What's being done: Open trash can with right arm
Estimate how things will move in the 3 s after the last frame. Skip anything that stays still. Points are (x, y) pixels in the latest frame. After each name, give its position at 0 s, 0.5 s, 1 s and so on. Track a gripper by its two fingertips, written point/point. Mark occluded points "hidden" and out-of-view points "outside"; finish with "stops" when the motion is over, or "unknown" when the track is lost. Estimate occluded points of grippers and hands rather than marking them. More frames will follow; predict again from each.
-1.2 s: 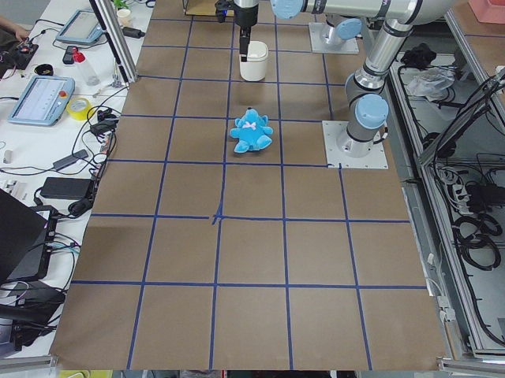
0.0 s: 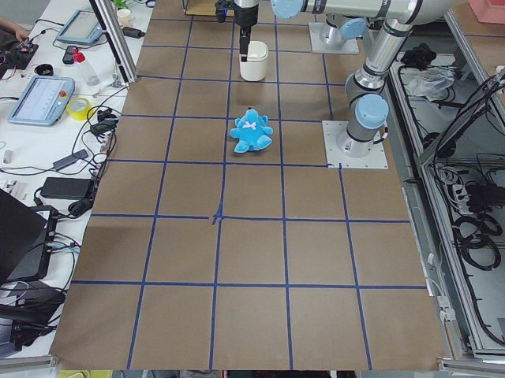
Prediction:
right gripper: (247, 38)/(247, 38) (247, 43)/(247, 43) (248, 46)/(248, 46) (248, 48)/(248, 48) (248, 47)/(248, 47) (247, 39)/(247, 39) (247, 35)/(247, 35)

